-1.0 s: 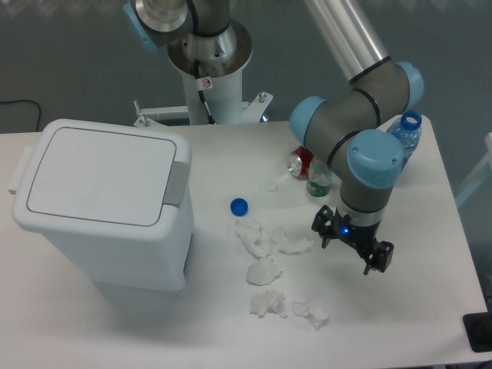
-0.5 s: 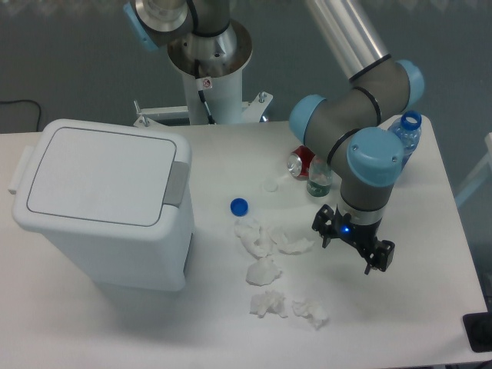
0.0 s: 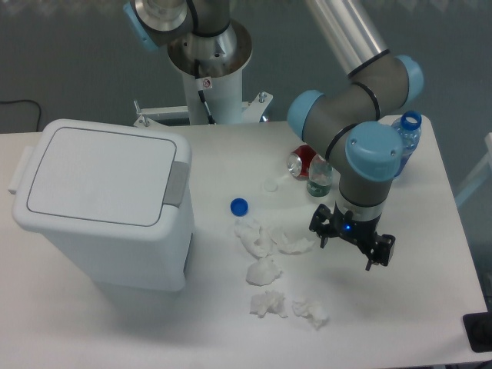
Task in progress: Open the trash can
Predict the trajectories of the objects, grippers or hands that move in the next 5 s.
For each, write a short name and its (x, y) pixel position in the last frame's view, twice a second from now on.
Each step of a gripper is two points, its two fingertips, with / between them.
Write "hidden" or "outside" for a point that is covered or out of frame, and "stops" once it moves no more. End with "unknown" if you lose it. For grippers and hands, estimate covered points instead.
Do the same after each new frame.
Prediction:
gripper: (368, 266)/(326, 245) (358, 264)/(323, 249) (300, 255)/(300, 255) (260, 233)/(260, 233) (226, 203)/(226, 203) (204, 180)/(204, 180) (197, 183)/(197, 183) (185, 185)/(185, 185) (183, 188)/(183, 188) stops

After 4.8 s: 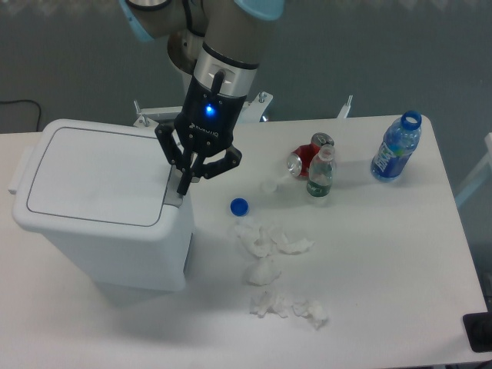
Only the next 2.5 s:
white trash can: (106, 201) (103, 198) (99, 194) (97, 191) stops
gripper: (183, 191)/(183, 191) (184, 192)/(184, 192) (184, 192)/(184, 192) (195, 193)/(177, 186) (287, 215)/(230, 197) (332, 242)/(283, 221)

